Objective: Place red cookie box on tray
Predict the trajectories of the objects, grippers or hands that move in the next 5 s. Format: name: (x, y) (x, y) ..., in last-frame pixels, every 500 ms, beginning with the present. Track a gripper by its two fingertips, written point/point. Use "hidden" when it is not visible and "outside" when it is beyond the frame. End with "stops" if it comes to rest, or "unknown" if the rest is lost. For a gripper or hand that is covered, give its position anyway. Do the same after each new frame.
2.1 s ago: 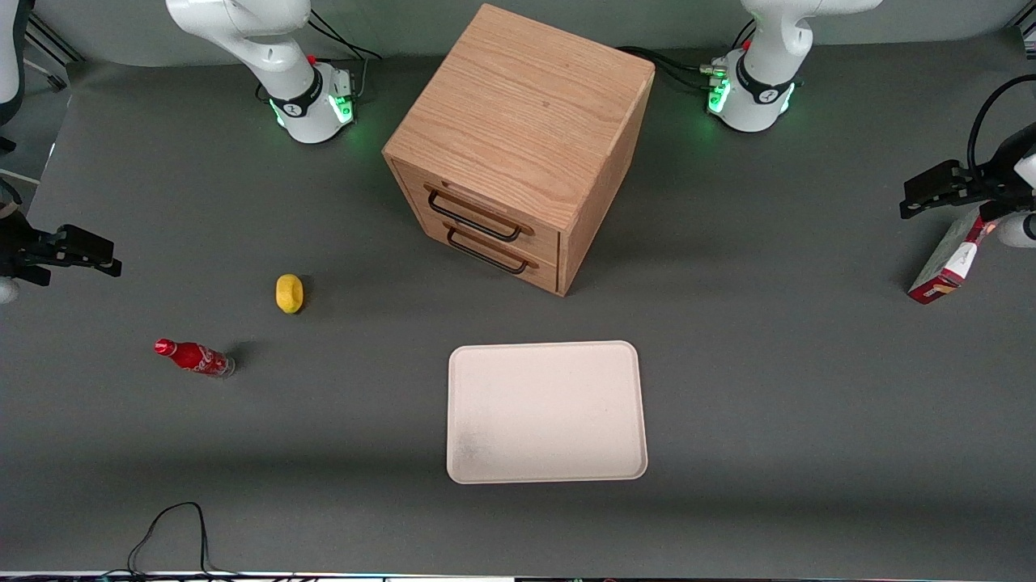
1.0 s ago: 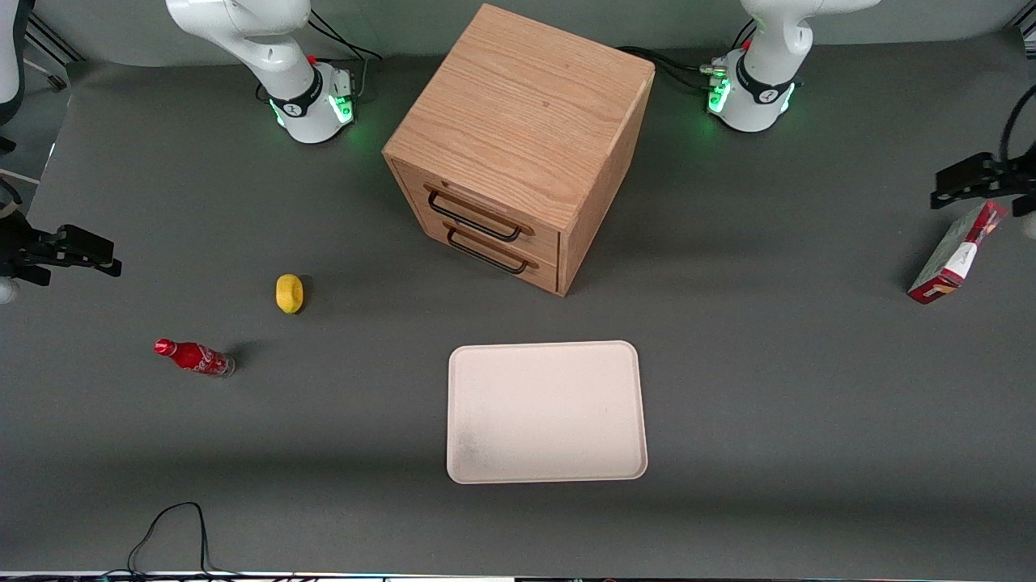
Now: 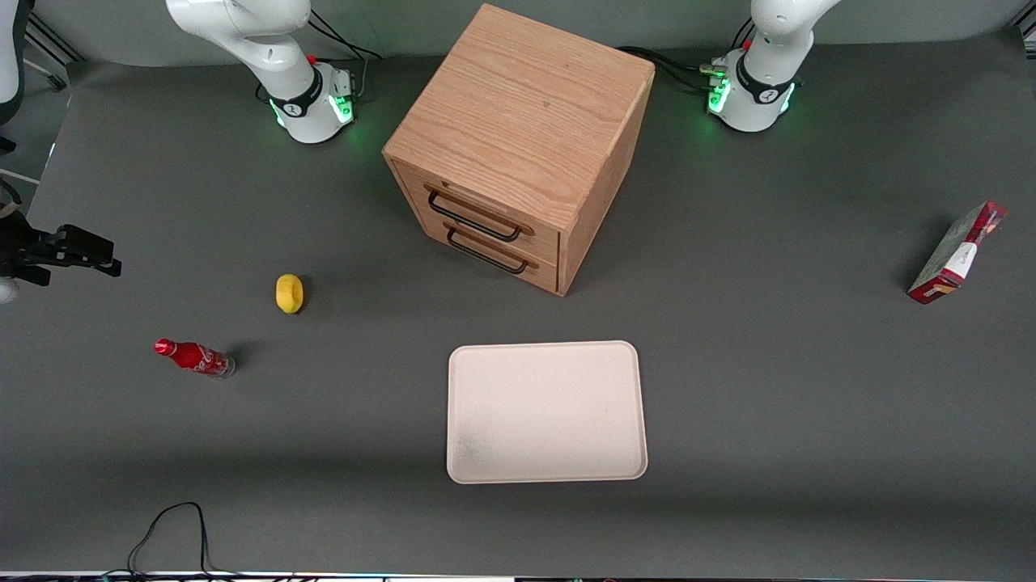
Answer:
red cookie box: (955, 254) (955, 254) (955, 254) (955, 254) (955, 254) (955, 254) (952, 253) (960, 251) (988, 247) (1008, 230) (1028, 214)
gripper: outside outside outside (979, 196)/(1028, 219) (946, 219)/(988, 244) (941, 226)/(981, 252) (950, 235)/(970, 247) (963, 242)/(965, 242) (1006, 236)/(1008, 237) outside outside

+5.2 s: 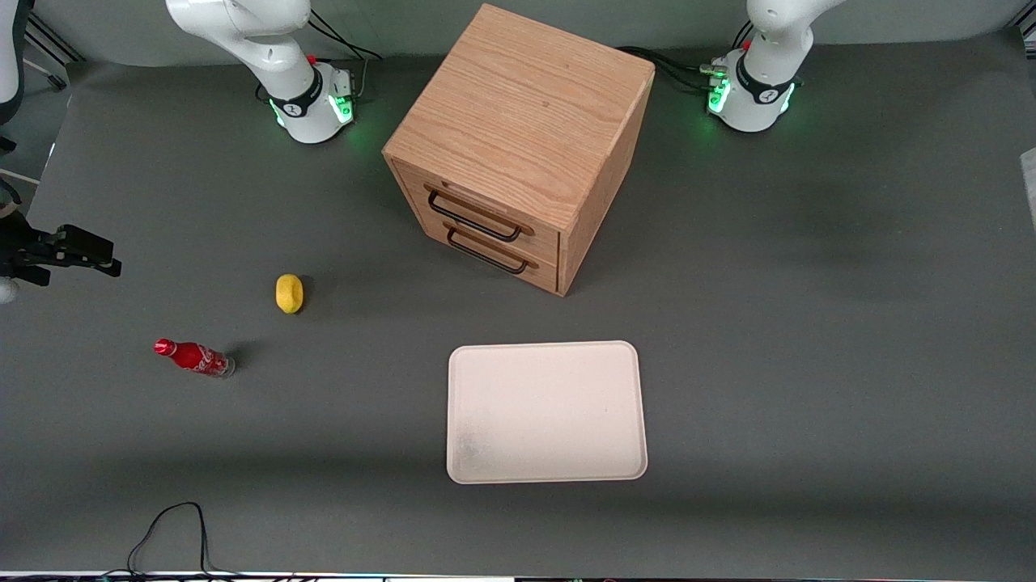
red cookie box: (1034, 207) (935, 289) (787, 315) (650, 339) (629, 363) (626, 381) (626, 392) stops
gripper: outside (937, 280)/(940, 280) (763, 324)/(765, 324) (641, 329)/(644, 329) (622, 357)/(625, 357) (621, 375)/(623, 374) (623, 385)/(624, 385) (623, 392)/(624, 392) (616, 389)/(644, 388) (628, 351)/(683, 349) (766, 271)/(836, 272)

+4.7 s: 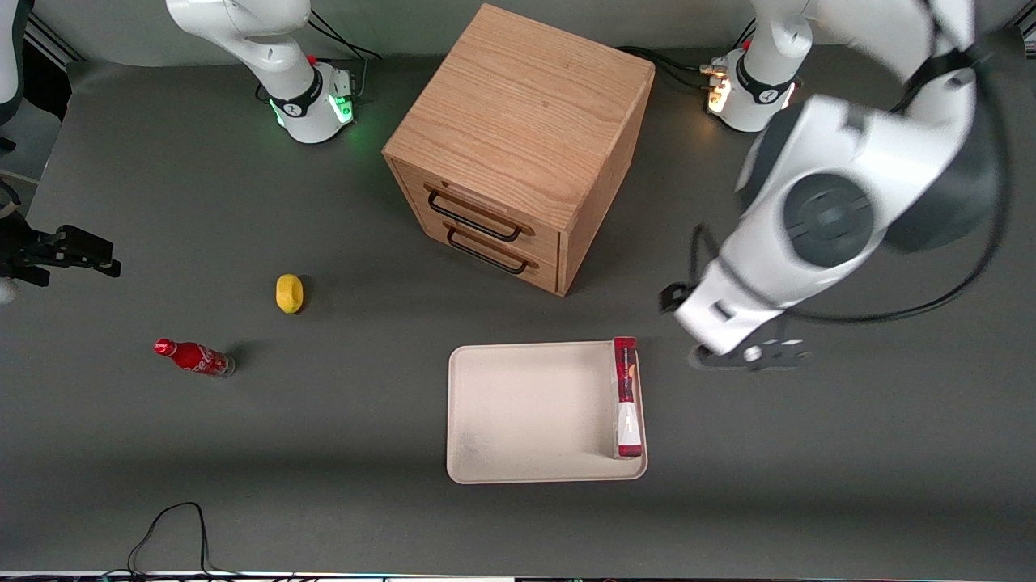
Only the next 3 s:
gripper: (681, 310)/(744, 309) (829, 246)/(899, 247) (887, 222)/(956, 222) (885, 233)/(955, 235) (881, 241)/(950, 244) (879, 238)/(948, 240) (876, 230)/(944, 232)

